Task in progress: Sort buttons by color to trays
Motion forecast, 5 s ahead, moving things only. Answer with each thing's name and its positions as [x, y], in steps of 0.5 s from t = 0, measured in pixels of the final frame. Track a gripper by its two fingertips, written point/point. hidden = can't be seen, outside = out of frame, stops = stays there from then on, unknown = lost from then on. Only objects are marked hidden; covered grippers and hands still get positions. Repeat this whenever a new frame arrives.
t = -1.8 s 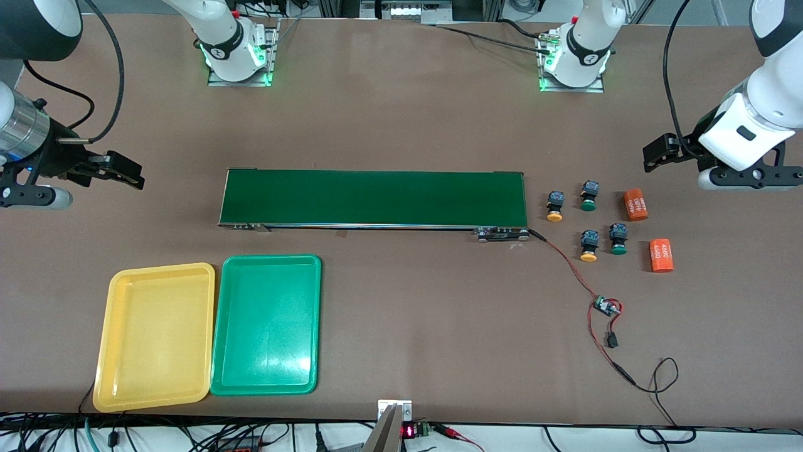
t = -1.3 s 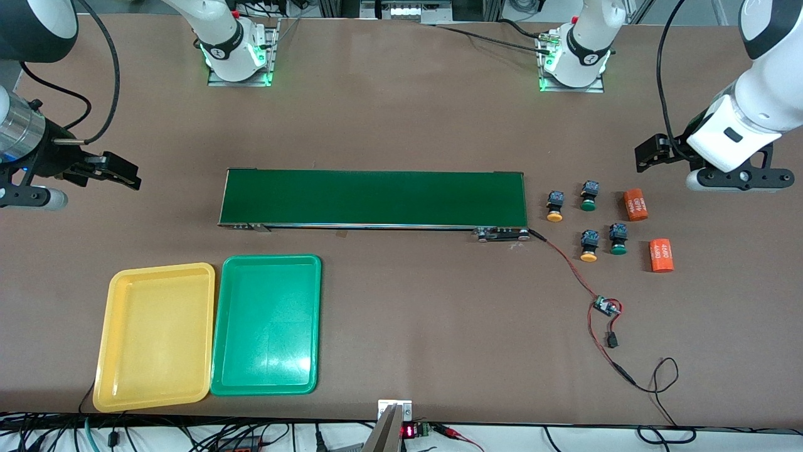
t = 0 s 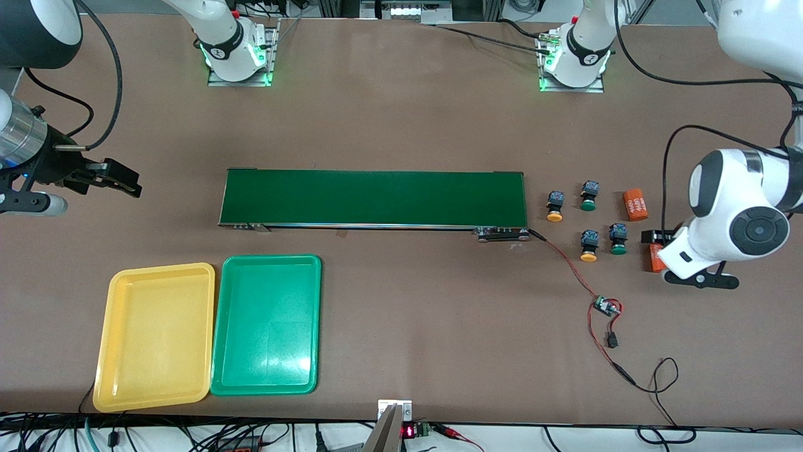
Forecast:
orange cylinder: [661, 255] [661, 255] [661, 255] [661, 255] [661, 255] [659, 255] [651, 239] [584, 211] [547, 202] [509, 193] [477, 187]
robot's left gripper: [651, 240]/[693, 242] [655, 259]/[694, 262] [651, 259]/[685, 262] [654, 259]/[672, 260] [654, 260]/[672, 260] [652, 260]/[671, 261] [640, 248]/[662, 250] [571, 220]/[591, 228] [522, 197]/[537, 210] [471, 179]/[479, 196] [469, 180]/[474, 197]
robot's right gripper: [89, 190]/[137, 193] [89, 190]/[137, 193] [91, 191]/[139, 194] [98, 194]/[146, 197] [119, 197]/[166, 197] [116, 201]/[163, 203] [120, 212]/[166, 213] [124, 228]/[170, 229] [122, 229]/[169, 230] [129, 226]/[174, 228] [135, 207]/[180, 208]

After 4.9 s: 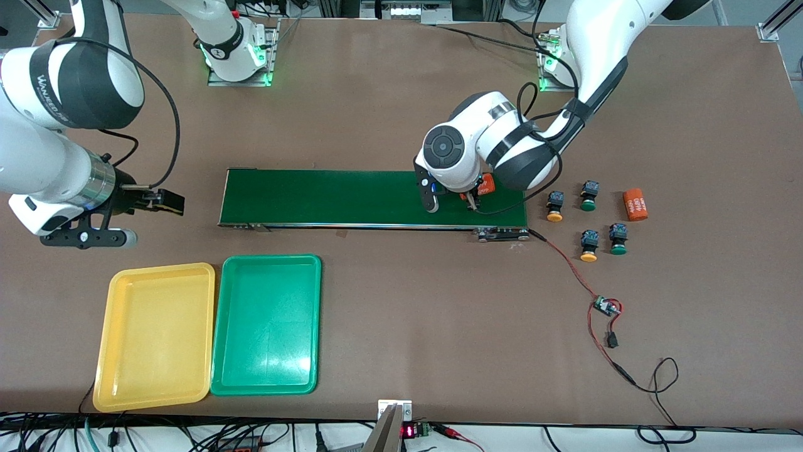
orange cylinder: [478, 186] [472, 195] hidden [454, 195] [447, 195] [440, 195] [432, 195] [425, 195] [418, 195] [410, 195] [403, 195]
robot's left gripper: [469, 179]/[474, 196] [468, 182]/[472, 201] [487, 188]/[499, 222] [547, 215]/[580, 238] [542, 224]/[580, 225] [565, 234]/[602, 233] [567, 242]/[601, 244] [576, 245]/[607, 250] [580, 244]/[595, 246] [555, 243]/[571, 248] [497, 205]/[513, 209]
robot's right gripper: [135, 211]/[180, 212] [144, 176]/[186, 177] [188, 152]/[228, 154] [220, 166]/[258, 167] [229, 180]/[269, 178] stops

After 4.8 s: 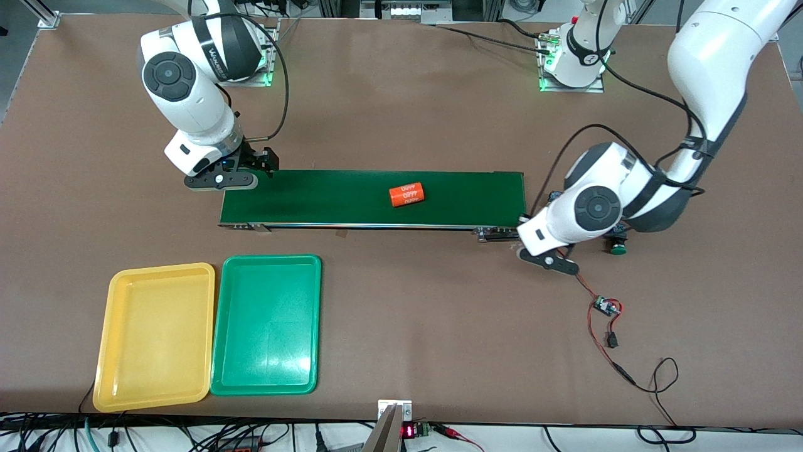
orange cylinder: [406, 195] [398, 195] [391, 195] [383, 195] [376, 195] [368, 195] [361, 195] [352, 195] [344, 195] [336, 194] [329, 194]
yellow push button: hidden hidden [464, 193] [457, 195] [450, 195] [442, 195] [434, 195] [426, 195] [419, 195] [411, 194] [403, 194]
robot's left gripper: [528, 229]/[544, 234] [465, 190]/[480, 192] [462, 198]/[492, 199] [513, 217]/[549, 214] [548, 210]/[582, 211] [537, 200]/[569, 203] [543, 204]/[563, 206] [550, 208]/[565, 210] [513, 197]/[528, 199] [471, 188]/[487, 189] [492, 204]/[526, 203]
robot's right gripper: [229, 176]/[268, 175] [229, 176]/[268, 175] [229, 176]/[268, 175] [229, 176]/[268, 175] [229, 174]/[268, 175] [255, 173]/[292, 174] [285, 175]/[321, 178] [294, 178]/[330, 181] stops

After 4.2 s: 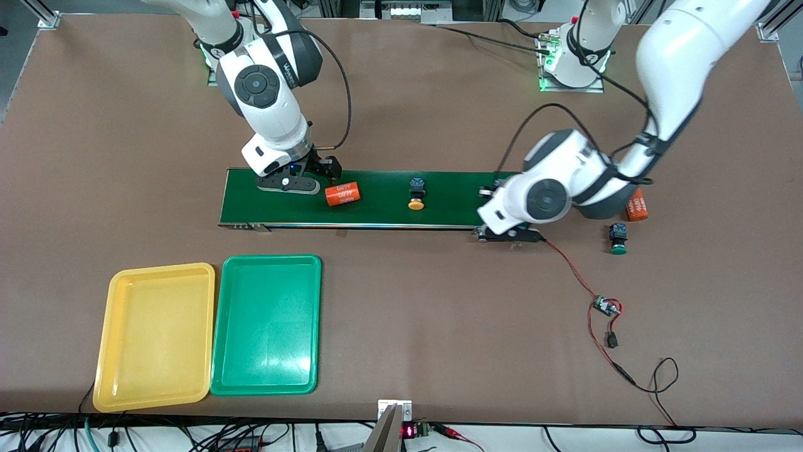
orange cylinder: [341, 195] [334, 194] [327, 194] [320, 193] [312, 193] [304, 193] [296, 193] [289, 193] [281, 193] [274, 193] [266, 193]
orange cylinder: [636, 203] hidden hidden [636, 203] [636, 203] [636, 203] [634, 205] [634, 207] hidden hidden [481, 197]
yellow push button: [417, 195] [409, 194] [401, 194] [393, 193] [385, 193] [378, 193] [369, 193] [361, 195] [354, 198] [346, 202] [312, 206]
yellow push button: hidden hidden hidden [468, 196] [461, 196] [453, 196] [446, 196] [438, 196] [430, 196] [423, 196] [415, 196]
robot's left gripper: [491, 193]/[506, 194] [474, 191]/[494, 192] [514, 210]/[550, 209] [577, 224]/[615, 222] [628, 231]/[664, 230] [631, 214]/[664, 213] [627, 206]/[656, 205] [629, 215]/[647, 217] [603, 218]/[621, 226] [532, 201]/[545, 215] [489, 191]/[495, 207]
robot's right gripper: [295, 179]/[330, 181] [295, 178]/[330, 181] [297, 179]/[333, 182] [315, 183]/[350, 186] [326, 182]/[361, 185] [334, 182]/[368, 186] [337, 182]/[371, 188] [342, 181]/[375, 187] [348, 186]/[373, 190] [352, 189]/[366, 191] [308, 198]/[323, 201]

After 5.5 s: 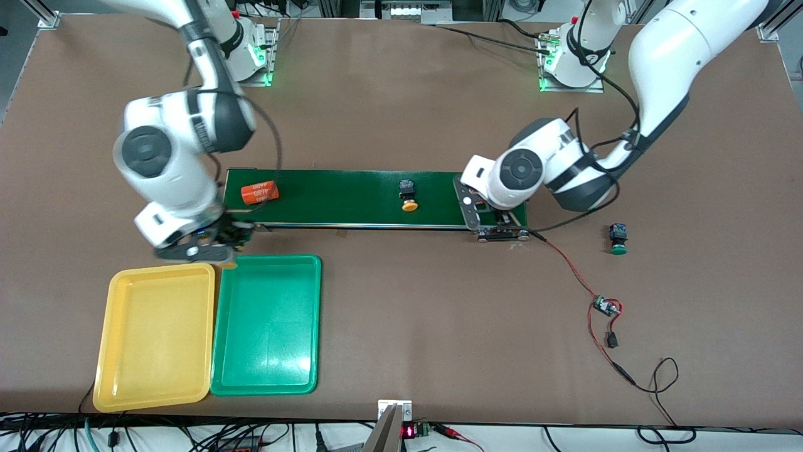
orange cylinder: [258, 192] [251, 192] [244, 192] [238, 192] [230, 192] [220, 192] [204, 202] [194, 213] [188, 220] stops
orange cylinder: hidden [468, 193] [461, 193] [454, 193] [446, 193] [439, 193] [431, 193] [424, 193] [417, 193] [409, 193] [402, 193]
yellow push button: [227, 251] [168, 263] [158, 273] [152, 284] [148, 291] stops
yellow push button: [408, 196] [401, 196] [393, 195] [386, 195] [379, 195] [371, 195] [363, 195] [356, 195] [349, 195] [341, 195] [334, 195]
green push button: [619, 239] [619, 239] [619, 239] [619, 239] [619, 239] [619, 239] [619, 239] [619, 242] [603, 233] hidden hidden
robot's left gripper: [487, 187]/[497, 217] [539, 209]/[560, 240] [559, 212]/[591, 235] [585, 231]/[623, 239] [618, 249]/[655, 249] [612, 228]/[647, 226] [599, 229]/[631, 227] [604, 234]/[621, 234] [599, 235]/[614, 236] [531, 200]/[546, 203] [453, 171]/[467, 173]
robot's right gripper: [222, 242]/[240, 243] [161, 254]/[179, 254] [161, 262]/[177, 262] [143, 281]/[160, 280] [141, 288]/[157, 287] [132, 290]/[165, 287] [146, 270]/[186, 268] [155, 231]/[197, 231] [167, 210]/[208, 210] [177, 210]/[219, 209] [209, 204]/[248, 205]

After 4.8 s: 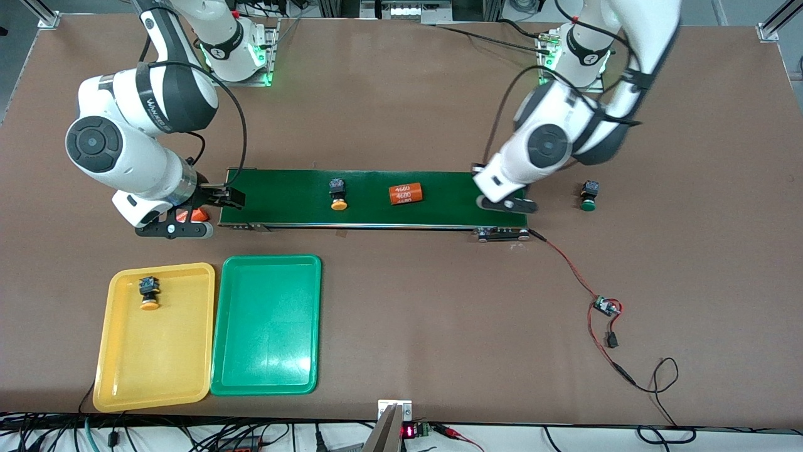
orange cylinder: [405, 193] [397, 193] [390, 193] [382, 193] [375, 193] [367, 193] [359, 193] [352, 193] [344, 193] [336, 193] [328, 193]
yellow push button: [338, 195] [330, 195] [323, 195] [316, 195] [304, 197] [275, 210] [247, 222] [190, 248] [158, 280] stops
green push button: hidden hidden hidden [446, 188] [439, 188] [431, 188] [423, 188] [416, 188] [408, 188] [401, 188] [393, 188]
robot's left gripper: [484, 179]/[499, 181] [441, 173]/[455, 175] [443, 182]/[465, 183] [459, 192]/[492, 191] [534, 199]/[571, 199] [579, 194]/[613, 203] [576, 190]/[606, 200] [585, 196]/[598, 200] [550, 205]/[564, 210] [480, 184]/[494, 188] [468, 187]/[491, 192]
robot's right gripper: [197, 206]/[237, 207] [232, 200]/[269, 200] [254, 192]/[289, 195] [275, 193]/[309, 195] [282, 195]/[315, 197] [289, 201]/[303, 202] [248, 225]/[260, 226] [180, 254]/[193, 255] [150, 287]/[162, 288] [146, 293]/[166, 293] [137, 292]/[174, 293]

